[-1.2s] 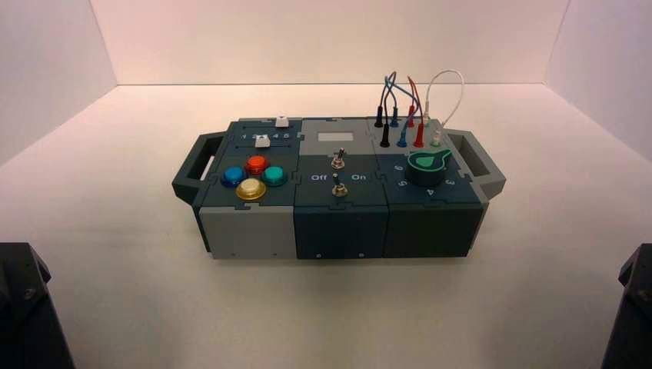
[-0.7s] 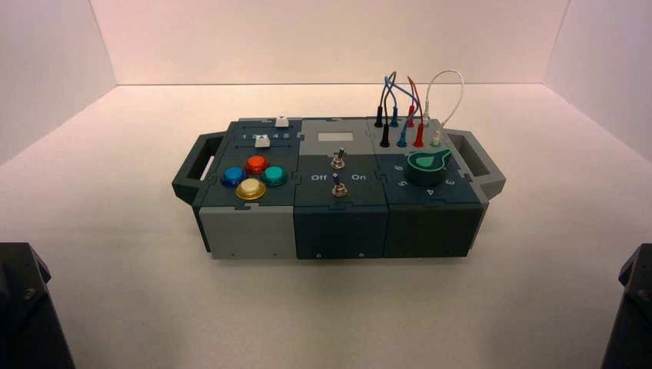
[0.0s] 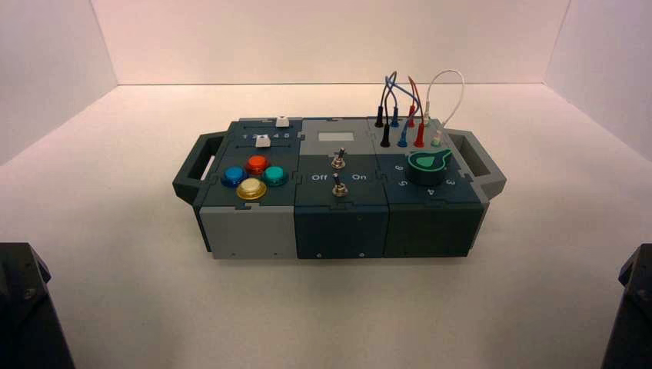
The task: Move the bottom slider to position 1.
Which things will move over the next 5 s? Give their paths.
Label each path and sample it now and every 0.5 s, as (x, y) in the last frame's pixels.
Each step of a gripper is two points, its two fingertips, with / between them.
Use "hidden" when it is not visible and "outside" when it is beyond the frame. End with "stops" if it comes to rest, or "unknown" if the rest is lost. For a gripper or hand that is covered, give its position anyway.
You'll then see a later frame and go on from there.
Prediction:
robot's left gripper: outside (159, 47)/(159, 47) (162, 63)/(163, 63) (162, 72)/(162, 72) (145, 70)/(146, 70) (145, 71)/(145, 71) stops
robot's right gripper: outside outside (425, 43)/(425, 43) (356, 85)/(356, 85) (305, 114)/(305, 114) (289, 130)/(289, 130) (279, 134)/(280, 134) (275, 133)/(276, 133) (271, 136)/(271, 136) (264, 135)/(264, 135) (261, 137)/(261, 137)

